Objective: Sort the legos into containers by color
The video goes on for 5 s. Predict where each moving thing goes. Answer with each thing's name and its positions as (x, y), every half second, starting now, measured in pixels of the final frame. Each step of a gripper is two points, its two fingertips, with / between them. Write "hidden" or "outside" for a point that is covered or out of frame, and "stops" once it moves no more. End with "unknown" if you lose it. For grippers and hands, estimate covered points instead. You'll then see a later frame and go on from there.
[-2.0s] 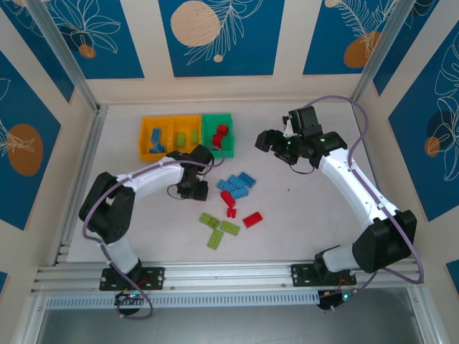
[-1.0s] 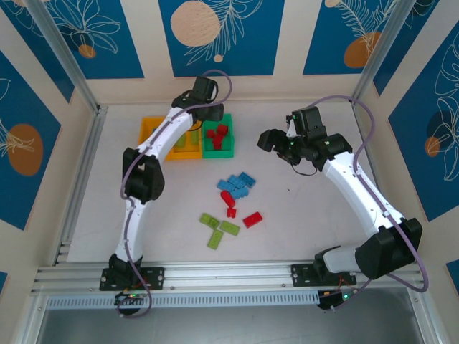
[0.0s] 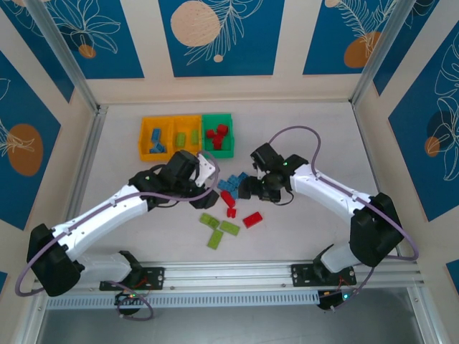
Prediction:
robot's left gripper: (204, 186)/(215, 196) (201, 188)/(216, 207) (198, 188)/(215, 207) (220, 186)/(236, 201) (235, 186)/(243, 195) (237, 191)/(243, 200) (236, 184)/(239, 189) (159, 126)/(164, 125) (148, 128)/(158, 126) (157, 121)/(171, 121) (159, 137)/(173, 141)
robot's right gripper: (244, 195)/(263, 197) (237, 191)/(257, 193) (234, 192)/(253, 197) (262, 167)/(280, 180) (280, 169)/(296, 184) (279, 169)/(295, 184) (276, 170)/(292, 184) (270, 166)/(286, 180) (258, 172)/(276, 183) (219, 199)/(236, 195) (225, 200)/(229, 198)

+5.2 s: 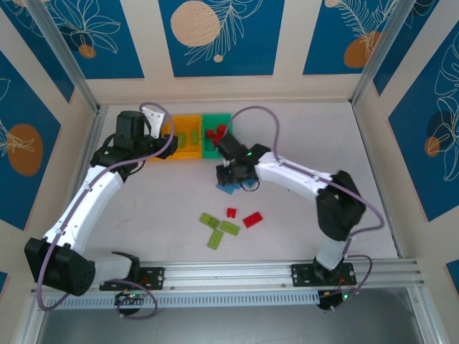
robot's left gripper: (160, 136)/(174, 139) (169, 137)/(183, 141) (193, 147)/(207, 153) (211, 177)/(232, 186) (216, 182)/(231, 192) (214, 182)/(226, 190) (167, 130)/(182, 131) (151, 126)/(168, 123) (155, 116)/(174, 115) (171, 141)/(188, 152) (173, 143)/(189, 155)
robot's right gripper: (223, 179)/(228, 177) (215, 120)/(221, 119) (215, 124)/(226, 123) (270, 143)/(286, 150) (270, 151)/(285, 160) (266, 149)/(281, 158) (261, 149)/(276, 158) (260, 150)/(275, 158) (249, 163)/(266, 169) (224, 212)/(242, 207) (228, 215)/(239, 210)

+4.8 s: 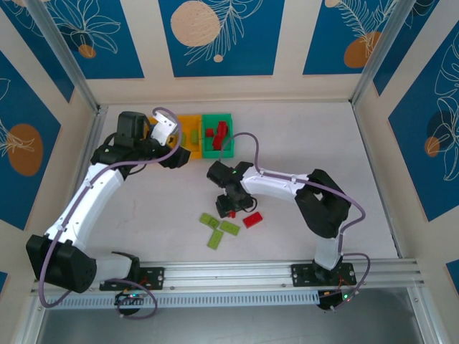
small red lego: (231, 213) (232, 211) hidden (211, 139) hidden (211, 142) stops
robot's left gripper: (173, 140)/(189, 152) (173, 143)/(189, 155) (173, 142)/(190, 152) (173, 148)/(190, 157) (196, 155)/(211, 167) (221, 173)/(240, 186) (225, 174)/(243, 188) (229, 177)/(240, 186) (195, 134)/(209, 139) (148, 127)/(161, 124) (146, 129)/(163, 123)
robot's right gripper: (226, 213)/(241, 207) (230, 211)/(238, 208) (225, 129)/(234, 129) (206, 124)/(220, 122) (217, 120)/(234, 118) (282, 148)/(298, 157) (284, 154)/(299, 164) (281, 155)/(296, 165) (275, 156)/(290, 167) (273, 157)/(287, 168) (270, 158)/(285, 168)

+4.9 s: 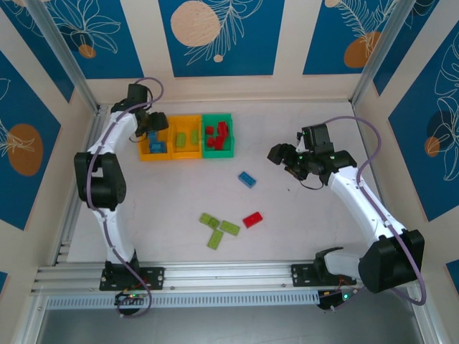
small green lego: (205, 218) (205, 218) (205, 218) hidden hidden hidden hidden (181, 135) stops
robot's left gripper: (147, 131)/(163, 126) (143, 120)/(160, 114) (141, 126)/(160, 129) (140, 137)/(160, 140) (146, 138)/(165, 142) (188, 147)/(201, 156) (168, 145)/(190, 153) (165, 143)/(189, 148) (214, 150)/(234, 160) (238, 168)/(256, 182) (239, 176)/(253, 189)
robot's right gripper: (270, 157)/(285, 167) (262, 158)/(277, 166) (208, 199)/(223, 190) (201, 225)/(210, 212) (209, 204)/(214, 199) (211, 132)/(218, 130) (182, 131)/(192, 125) (196, 129)/(209, 123) (270, 154)/(287, 160) (286, 172)/(307, 185) (283, 177)/(307, 190)

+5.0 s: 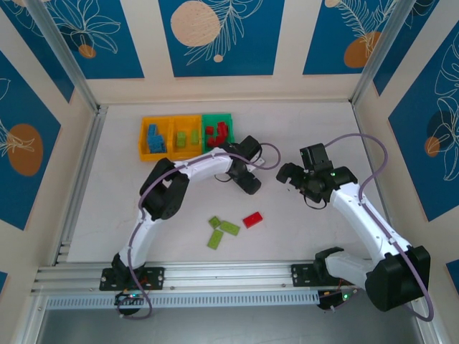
small green lego: (214, 222) (214, 222) (214, 222) (214, 222) (214, 222) (214, 222) hidden hidden (190, 139) (191, 141) (193, 144)
robot's left gripper: (239, 176)/(253, 190) (238, 173)/(248, 183) (179, 128)/(194, 130) (146, 137)/(163, 135) (145, 128)/(164, 125) (155, 135)/(174, 137) (156, 137)/(175, 140) (161, 138)/(178, 141) (176, 137)/(193, 147) (169, 143)/(189, 153) (177, 143)/(194, 156)
robot's right gripper: (284, 177)/(307, 190) (277, 174)/(300, 186) (245, 164)/(265, 172) (233, 161)/(254, 168) (219, 168)/(241, 170) (207, 224)/(222, 208) (211, 225)/(219, 215) (211, 191)/(218, 187) (187, 129)/(195, 127) (183, 131)/(195, 125) (210, 163)/(224, 154)

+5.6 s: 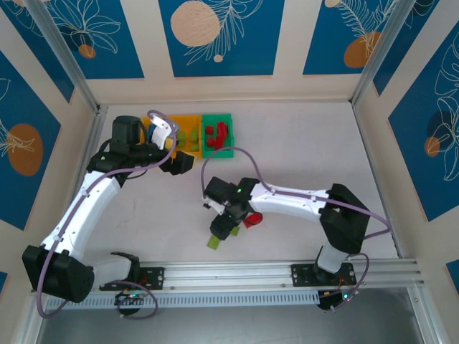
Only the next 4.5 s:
flat green lego: (229, 228) (229, 228) hidden hidden (184, 145) stops
robot's left gripper: (179, 143)/(196, 158) (179, 146)/(196, 160) (178, 146)/(195, 160) (173, 144)/(192, 157) (165, 148)/(187, 157) (170, 146)/(191, 155) (183, 148)/(202, 157) (186, 149)/(205, 159) stops
robot's right gripper: (220, 232)/(233, 216) (226, 237)/(236, 222) (226, 225)/(232, 218) (195, 143)/(202, 139) (177, 129)/(190, 124) (202, 139)/(218, 133) (245, 198)/(268, 194) (242, 222)/(263, 212) (246, 224)/(258, 218) (238, 180)/(252, 178)

